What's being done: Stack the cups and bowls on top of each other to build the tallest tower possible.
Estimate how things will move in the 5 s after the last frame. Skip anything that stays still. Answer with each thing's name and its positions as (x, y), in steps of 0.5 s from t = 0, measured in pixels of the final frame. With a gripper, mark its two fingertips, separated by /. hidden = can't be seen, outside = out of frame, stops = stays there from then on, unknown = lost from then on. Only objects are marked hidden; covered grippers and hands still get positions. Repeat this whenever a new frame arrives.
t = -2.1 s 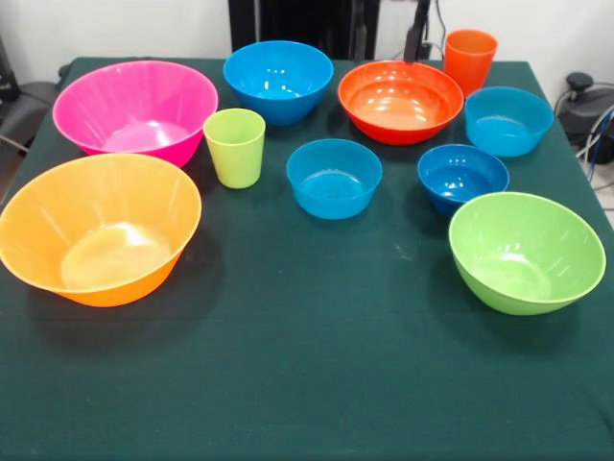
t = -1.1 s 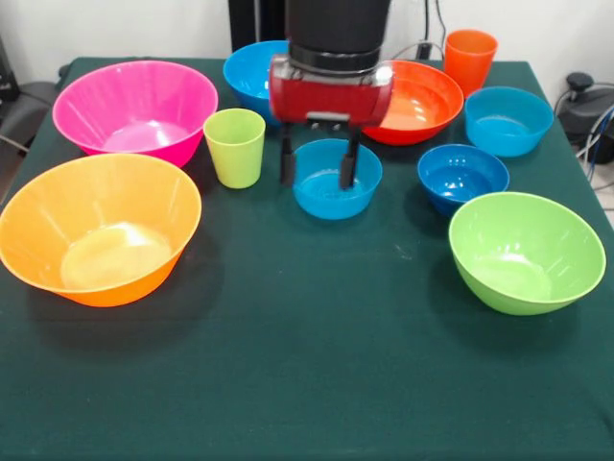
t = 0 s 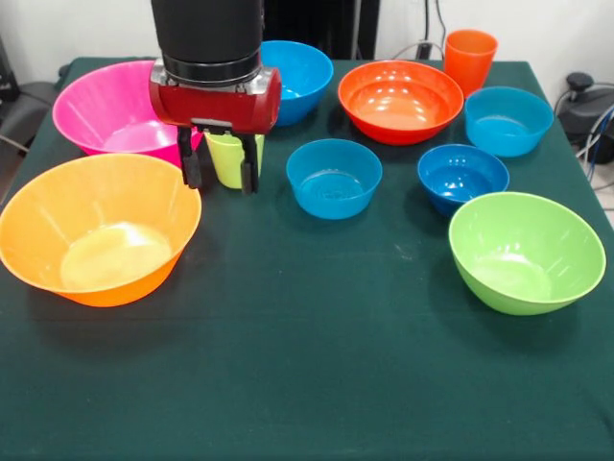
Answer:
large orange bowl: (100, 229) (100, 229) (100, 229) (100, 229) (100, 229) (100, 229) (100, 229) (100, 229) (98, 230) (97, 242) (98, 262)
gripper: (246, 191)/(204, 186) (241, 199)/(198, 194) (237, 218)/(195, 214) (221, 238)/(179, 234) (190, 234)/(147, 228) (169, 240)/(125, 229) (150, 259)/(105, 247) (82, 272)/(36, 259) (114, 282)/(70, 271) (161, 284)/(120, 276) (190, 278)/(150, 269)

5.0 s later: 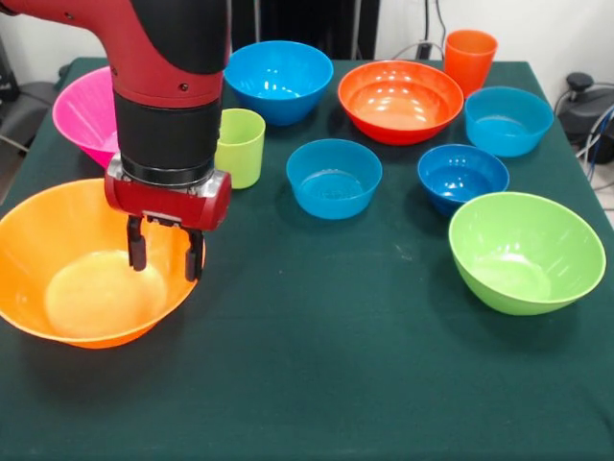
gripper: (191, 277)/(151, 269) (193, 272)/(153, 263) (201, 248)/(159, 239) (212, 229)/(167, 219) (214, 232)/(169, 223) (210, 240)/(168, 231) (209, 244)/(167, 235) (225, 249)/(183, 241) (240, 254)/(198, 248) (249, 260)/(208, 254) (251, 265)/(212, 259)

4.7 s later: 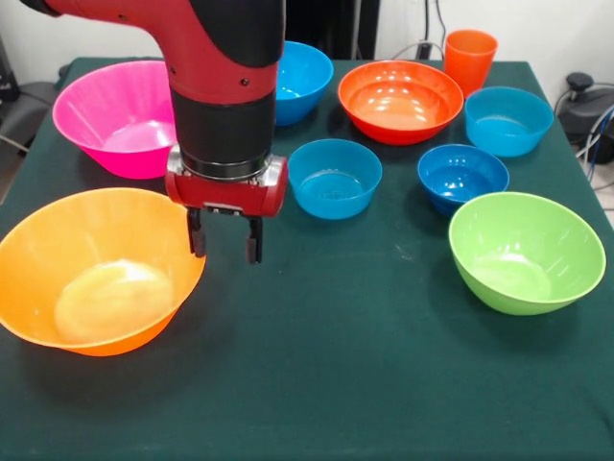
large orange bowl: (99, 271) (103, 268) (104, 269) (103, 269) (100, 269) (99, 269) (88, 268) (67, 268) (58, 270) (48, 268) (81, 264)
gripper: (252, 263)/(213, 257) (253, 267)/(214, 262) (254, 271)/(216, 265) (239, 277)/(199, 271) (231, 278)/(191, 273) (210, 272)/(170, 265) (183, 269)/(159, 264) (155, 267)/(155, 267) (148, 268)/(148, 268) (134, 252)/(134, 252) (180, 245)/(180, 245)

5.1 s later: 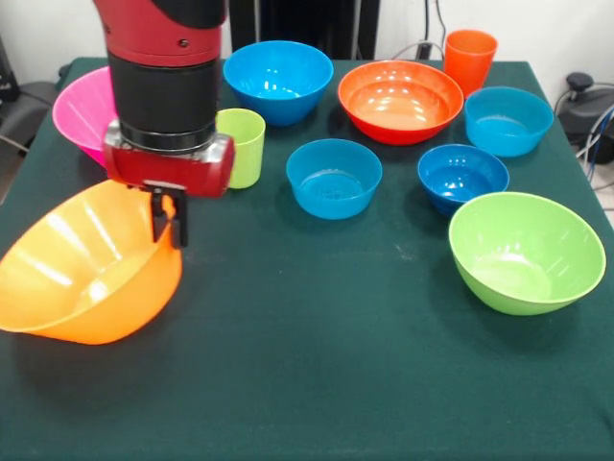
large orange bowl: (89, 263) (139, 266) (182, 269) (272, 257) (383, 228) (479, 186) (549, 136) (584, 97) (597, 80) (604, 55) (601, 29)
light green bowl: (527, 253) (527, 253) (527, 253) (527, 253) (536, 252) (577, 244) (609, 235) (610, 238) (610, 234) (575, 226) (579, 233)
small dark blue bowl: (462, 180) (462, 180) (462, 180) (462, 180) (462, 180) (470, 174) (477, 169) stops
gripper: (178, 245)/(178, 245) (231, 242)/(231, 242) (242, 229)/(242, 229) (301, 203)/(301, 203) (419, 158)/(419, 158) (484, 125)/(484, 125) (550, 65)/(550, 65) (592, 12)/(592, 12) outside outside outside

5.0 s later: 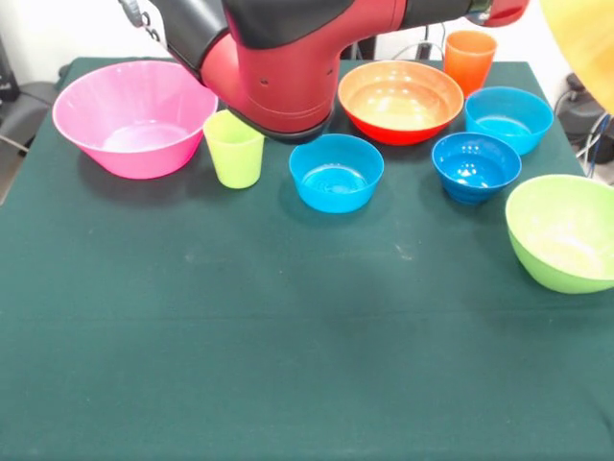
large orange bowl: (601, 29) (596, 11) (598, 6) (603, 3) (609, 1) (612, 1) (606, 2) (594, 3) (578, 4) (561, 7) (536, 20)

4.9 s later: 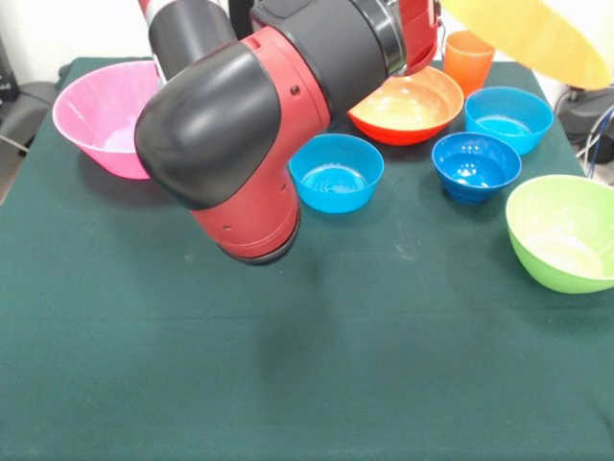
large orange bowl: (540, 14) (518, 41) (504, 46) (477, 42) (459, 49) (397, 93) (410, 167) (431, 222) (426, 234) stops
translucent blue bowl: (336, 173) (336, 173) (336, 173) (336, 173) (336, 173) (336, 173) (325, 158) (318, 149) stops
small dark blue bowl: (476, 167) (476, 167) (476, 167) (476, 167) (476, 167) (476, 167) (481, 156) (481, 151) (479, 155) stops
gripper: outside outside outside outside outside outside outside outside outside outside (591, 6)/(542, 10)

